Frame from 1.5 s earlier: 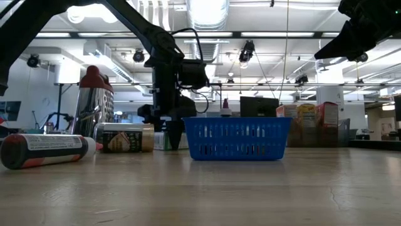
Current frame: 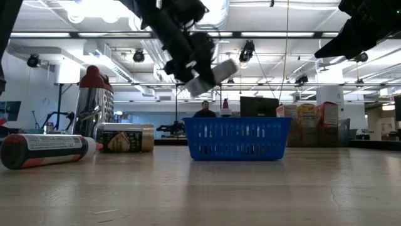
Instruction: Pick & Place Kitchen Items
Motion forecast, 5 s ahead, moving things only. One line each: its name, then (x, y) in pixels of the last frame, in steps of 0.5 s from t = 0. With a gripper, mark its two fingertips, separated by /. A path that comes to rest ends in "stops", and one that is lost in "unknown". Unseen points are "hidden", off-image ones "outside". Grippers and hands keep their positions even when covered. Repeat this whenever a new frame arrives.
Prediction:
green and white carton: (212, 77) (238, 40) (259, 24) (267, 29) (270, 21) (275, 20) (278, 18) (279, 16) (280, 14) (281, 12) (281, 10)
robot's left gripper: (196, 89)/(210, 86) (231, 52)/(243, 46) (252, 42)/(265, 38) (247, 50)/(264, 53) (257, 38)/(275, 40) (253, 38)/(274, 42) (259, 36)/(281, 37) (263, 29)/(285, 29) (263, 29)/(285, 30) (264, 29)/(285, 30) (264, 25)/(286, 25)
robot's right gripper: (315, 58)/(315, 58) (305, 32)/(305, 32) outside outside/(315, 3) outside/(311, 7) outside/(308, 7) outside/(308, 9) outside/(304, 11) outside/(303, 15) outside/(303, 15) outside/(301, 11)

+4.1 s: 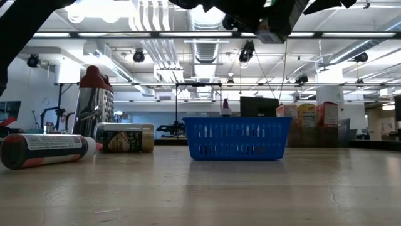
green and white carton: (281, 14) (281, 12) (282, 10) (282, 8) (282, 8) (285, 11) (289, 14) stops
robot's left gripper: (263, 30)/(285, 31) (264, 27)/(286, 27) (264, 25)/(286, 25) (264, 24)/(285, 24) (264, 24)/(286, 25) (264, 25)/(286, 24) (269, 30)/(292, 26) (269, 40)/(288, 36) (269, 37)/(289, 33) stops
robot's right gripper: outside/(303, 15) outside/(303, 16) outside/(301, 11) outside/(299, 9) outside/(298, 8) stops

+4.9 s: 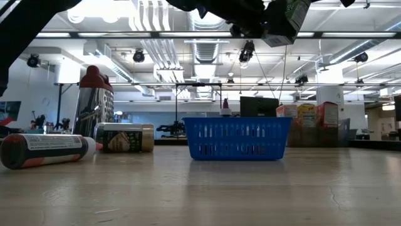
green and white carton: (288, 16) (288, 16) (288, 16) (291, 14) (301, 29) (319, 42) (335, 55) (347, 62) (355, 76) (341, 88) (337, 98)
robot's left gripper: (271, 35)/(290, 33) (266, 36)/(283, 39) (248, 41)/(266, 47) (239, 52)/(256, 59) (229, 47)/(248, 49) (201, 48)/(219, 46) (199, 56)/(216, 54) (199, 56)/(216, 54) (199, 56)/(216, 55) stops
robot's right gripper: (292, 1)/(296, 6) (293, 2)/(296, 7) (296, 2)/(300, 7) (301, 2)/(304, 6) (312, 14)/(315, 17) (327, 30)/(332, 32) (339, 40)/(346, 41) (349, 48)/(356, 48) (356, 62)/(362, 61) (345, 78)/(352, 76) (334, 85)/(340, 84)

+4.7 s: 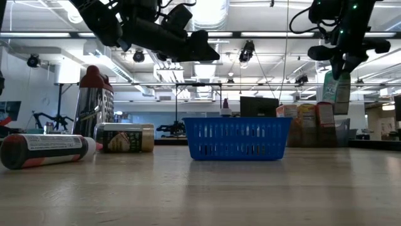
green and white carton: (336, 92) (338, 101) (339, 111) (341, 120) (339, 123) stops
robot's right gripper: (336, 79)/(343, 78) (332, 89)/(338, 87) (333, 100)/(338, 99) (332, 105)/(341, 104) (328, 106)/(341, 104) (321, 95)/(337, 94) (335, 94)/(336, 94) (336, 98)/(336, 98) (338, 108)/(338, 108) (340, 96)/(340, 96) (331, 76)/(331, 76)

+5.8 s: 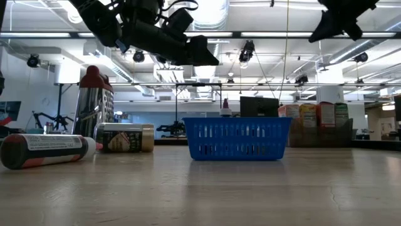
robot's left gripper: (198, 61)/(215, 62) (199, 60)/(216, 58) (187, 63)/(204, 58) (183, 63)/(199, 56) (183, 64)/(199, 57) (191, 64)/(205, 57) (196, 82)/(210, 81) (176, 76)/(187, 74) (161, 55)/(174, 47) (103, 38)/(125, 3) outside
robot's right gripper: (309, 43)/(309, 43) (305, 22)/(305, 22) (354, 5)/(354, 5) outside (371, 14)/(371, 14) stops

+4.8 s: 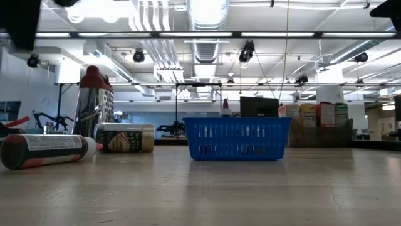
small dark can: hidden hidden hidden hidden hidden hidden hidden hidden hidden (213, 94) (310, 84)
robot's left gripper: outside/(34, 45) outside outside outside outside outside outside outside outside (223, 83)/(231, 75) (299, 63)/(310, 58)

